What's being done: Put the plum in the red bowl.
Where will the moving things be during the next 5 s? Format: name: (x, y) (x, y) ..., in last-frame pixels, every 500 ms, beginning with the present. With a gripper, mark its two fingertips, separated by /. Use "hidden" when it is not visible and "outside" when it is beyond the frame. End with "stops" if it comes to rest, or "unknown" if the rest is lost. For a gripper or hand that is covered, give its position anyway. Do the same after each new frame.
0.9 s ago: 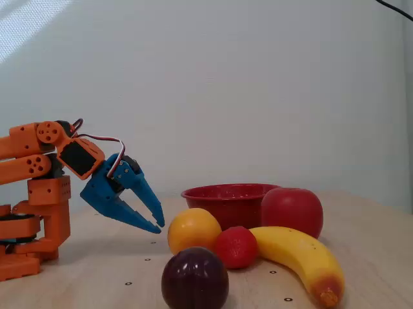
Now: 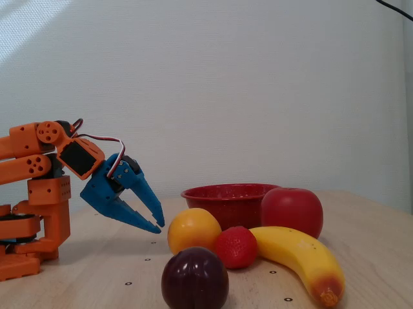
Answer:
dark purple plum: (195, 280) (195, 280) (195, 280) (195, 280) (195, 280) (195, 280) (196, 280) (199, 281) (203, 281) (199, 262) (218, 179)
blue robot gripper: (159, 232)/(163, 226) (155, 223)/(159, 217) (154, 209)/(159, 204) (164, 183)/(171, 179) (172, 202)/(192, 199) (157, 235)/(220, 231) (158, 269)/(231, 264) (162, 291)/(240, 284) (165, 294)/(244, 285) (161, 273)/(240, 266) (187, 191)/(253, 175)

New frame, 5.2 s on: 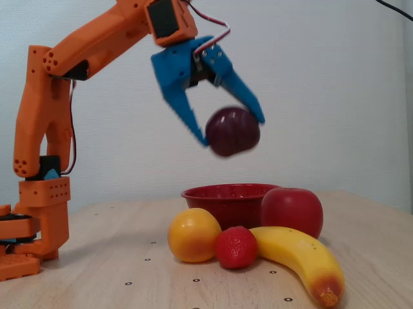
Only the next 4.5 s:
dark purple plum: (233, 131) (216, 117) (216, 148) (229, 188) (221, 203) (217, 203) (230, 201) (227, 201) (225, 202) (231, 202)
blue robot gripper: (206, 145)/(263, 122) (202, 131)/(236, 109) (204, 159)/(233, 141) (216, 171)/(242, 156) (220, 138)/(232, 129) (194, 121)/(198, 115) (159, 154)/(162, 148) (159, 197)/(161, 191) (162, 225)/(165, 219) (159, 233)/(162, 227)

